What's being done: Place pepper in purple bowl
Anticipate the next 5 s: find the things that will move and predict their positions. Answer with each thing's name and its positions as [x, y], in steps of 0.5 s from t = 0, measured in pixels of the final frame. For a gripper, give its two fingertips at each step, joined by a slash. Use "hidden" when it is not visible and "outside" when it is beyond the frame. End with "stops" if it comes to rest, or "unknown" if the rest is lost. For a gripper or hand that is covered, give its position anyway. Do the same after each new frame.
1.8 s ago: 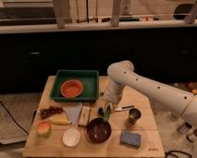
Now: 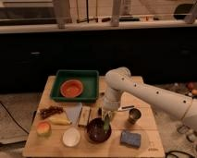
green pepper: [107, 121] [107, 122] [108, 122] [108, 123] [108, 124] [109, 124] [109, 125] [106, 125] [104, 127] [102, 128] [101, 128]
robot's right gripper: [109, 123]/[103, 122] [109, 123]/[104, 123] [110, 124]/[104, 123] [110, 124]/[104, 124] [110, 125]/[105, 124] [110, 125]/[104, 125] [111, 126]/[104, 125] [106, 126]/[104, 126] [102, 127]/[101, 127] [100, 128]/[99, 128] [104, 129]/[93, 129]

